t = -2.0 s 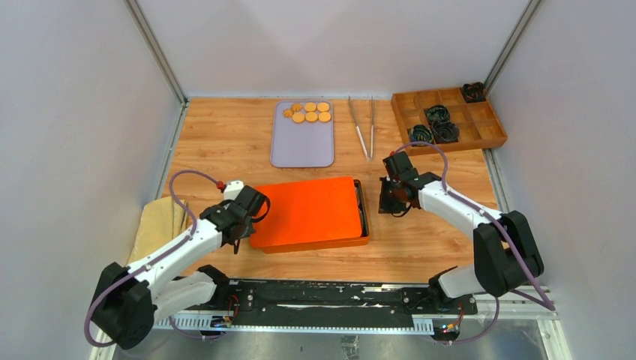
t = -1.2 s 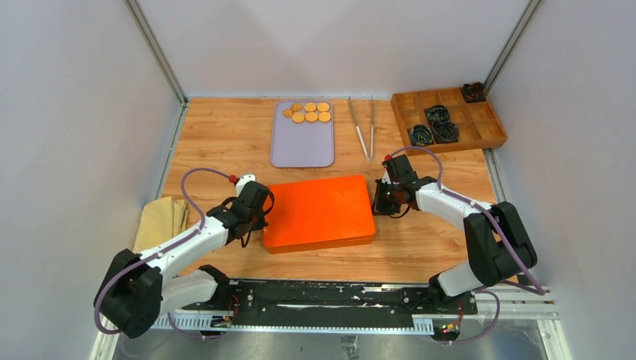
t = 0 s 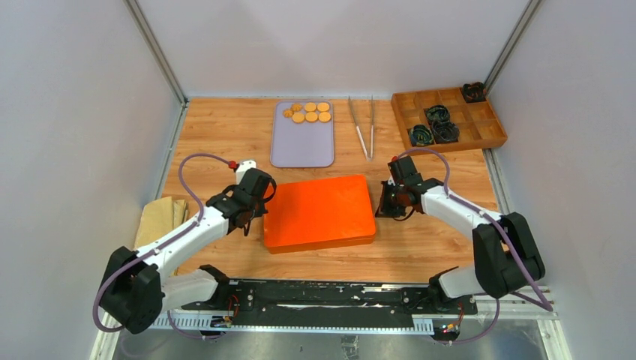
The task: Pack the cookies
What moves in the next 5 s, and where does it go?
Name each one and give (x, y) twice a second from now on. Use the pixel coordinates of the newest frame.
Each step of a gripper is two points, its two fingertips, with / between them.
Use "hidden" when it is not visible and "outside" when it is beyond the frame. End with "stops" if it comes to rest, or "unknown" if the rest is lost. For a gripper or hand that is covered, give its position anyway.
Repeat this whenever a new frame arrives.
robot's left gripper: (256, 206)/(256, 206) (252, 193)/(252, 193) (279, 184)/(279, 184) (297, 200)/(297, 200) (311, 192)/(312, 192) (312, 192)/(312, 192) (312, 192)/(312, 192) (312, 193)/(312, 193) (312, 194)/(312, 194) stops
robot's right gripper: (377, 215)/(377, 215) (393, 208)/(393, 208) (401, 176)/(401, 176) (396, 178)/(396, 178) (367, 192)/(367, 192) (361, 218)/(361, 218) (365, 225)/(365, 225) (365, 209)/(365, 209) (376, 232)/(376, 232) (360, 191)/(360, 191) (363, 182)/(363, 182)

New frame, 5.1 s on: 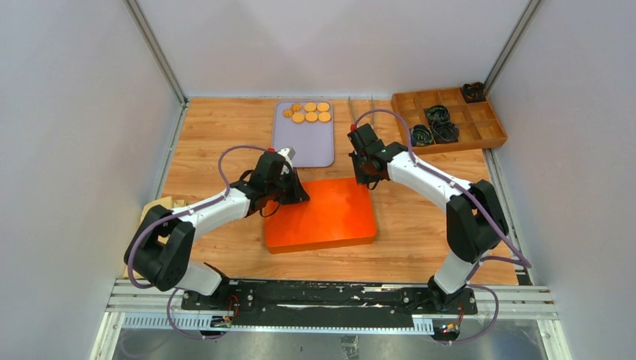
orange box lid: (320, 213) (320, 212) (320, 214) (321, 219) (321, 225) stops
orange box base: (320, 217) (320, 217) (320, 219) (321, 224) (321, 230) stops
lavender tray with cookies: (302, 134) (302, 134) (302, 134) (302, 134) (302, 134) (304, 136) (313, 147) stops
robot's left gripper: (308, 198)/(308, 198) (302, 189)/(302, 189) (289, 180)/(289, 180) (287, 197)/(287, 197) (287, 169)/(287, 169) (280, 174)/(280, 174) (279, 177)/(279, 177) (277, 175)/(277, 175) (276, 178)/(276, 178) stops
robot's right gripper: (363, 180)/(363, 180) (344, 147)/(344, 147) (352, 180)/(352, 180) (355, 182)/(355, 182) (331, 153)/(331, 153) (329, 166)/(329, 166) (341, 176)/(341, 176) (345, 136)/(355, 134) (360, 149)/(368, 147) (368, 157)/(368, 156) (367, 160)/(369, 160)

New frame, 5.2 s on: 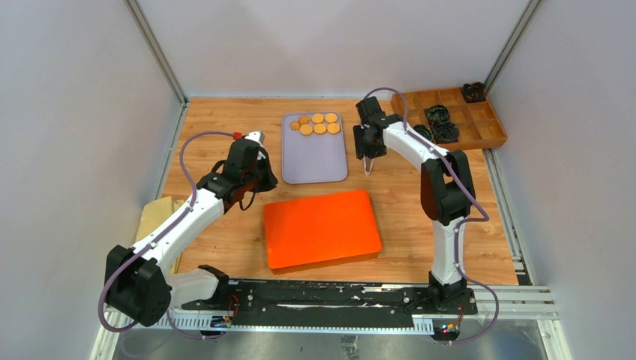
orange box lid: (322, 229) (322, 229) (322, 229) (322, 229) (322, 228) (321, 226) (319, 217) stops
orange box base: (322, 234) (322, 234) (322, 234) (322, 234) (322, 233) (321, 231) (319, 222) stops
robot's left gripper: (276, 180)/(276, 180) (275, 180)/(275, 180) (264, 129)/(264, 129) (252, 127)/(253, 127) (251, 136)/(251, 136) (251, 140)/(251, 140) (250, 140)/(250, 140) (249, 141)/(249, 141) (248, 159)/(248, 159) (251, 208)/(251, 208) (261, 220)/(261, 220)
robot's right gripper: (361, 158)/(373, 157) (371, 157)/(375, 156) (351, 199)/(351, 199) (327, 269)/(327, 269) (310, 276)/(310, 276) (307, 272)/(307, 272) (304, 255)/(304, 255) (304, 248)/(304, 248) (330, 206)/(330, 206) (381, 202)/(381, 202) (377, 212)/(377, 212)

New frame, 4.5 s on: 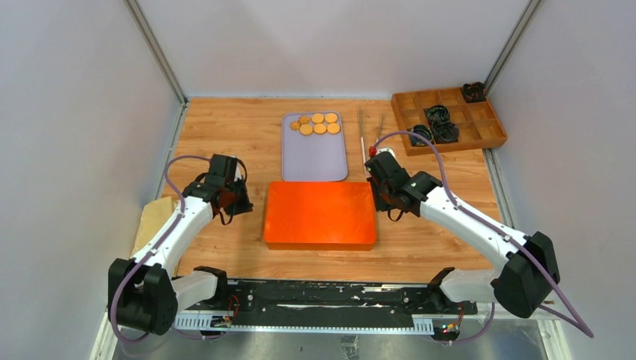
robot's left gripper: (251, 209)/(251, 209) (261, 220)/(261, 220) (268, 215)/(268, 215) (267, 206)/(267, 206) (262, 178)/(262, 178) (262, 137)/(275, 135) (299, 94)/(319, 104) (289, 71)/(317, 76) (267, 113)/(295, 115) (241, 109)/(274, 107) (246, 110)/(279, 109)
robot's right gripper: (381, 202)/(381, 202) (376, 212)/(376, 212) (375, 210)/(375, 210) (373, 203)/(373, 203) (379, 196)/(380, 196) (392, 159)/(409, 160) (390, 137)/(408, 136) (383, 119)/(408, 115) (376, 115)/(404, 110) (365, 116)/(392, 112) (366, 116)/(394, 112)

